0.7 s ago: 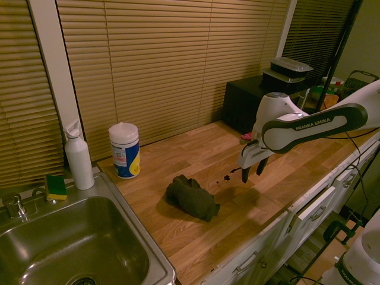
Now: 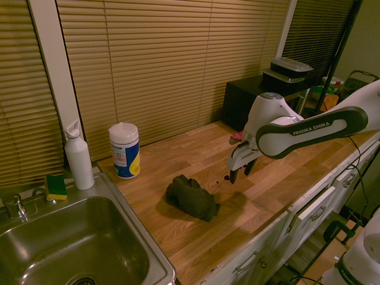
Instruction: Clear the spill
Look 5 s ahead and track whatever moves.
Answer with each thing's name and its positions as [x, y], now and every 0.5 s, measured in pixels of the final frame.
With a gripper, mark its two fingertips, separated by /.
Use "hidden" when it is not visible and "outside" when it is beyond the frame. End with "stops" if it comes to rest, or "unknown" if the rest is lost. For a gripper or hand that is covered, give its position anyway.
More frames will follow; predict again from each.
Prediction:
dark green cloth: [192, 198] [192, 198] [192, 198] [192, 198] [192, 198] [193, 199] [197, 198] [206, 192] [216, 185] [229, 179] [242, 172]
gripper: [247, 176]/[234, 184] [229, 176]/[215, 185] [211, 181]/[198, 193] [195, 186]/[181, 199] [190, 189]/[173, 201] [191, 189]/[175, 201] [191, 191]/[181, 198] [201, 182]/[196, 185] [213, 176]/[210, 177] [228, 170]/[225, 171] [241, 167]/[238, 168]

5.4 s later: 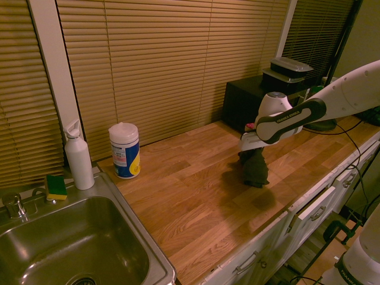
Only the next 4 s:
dark green cloth: [254, 167] [252, 169] [248, 172] [233, 183] [214, 192] [200, 197] [190, 200] stops
gripper: [252, 163]/[249, 164] [256, 162]/[253, 163] [242, 168]/[239, 169] [222, 180]/[219, 182] [205, 187]/[202, 189] [187, 193]/[184, 194] [177, 196]/[174, 198] [177, 194]/[174, 197] [185, 179]/[173, 187]

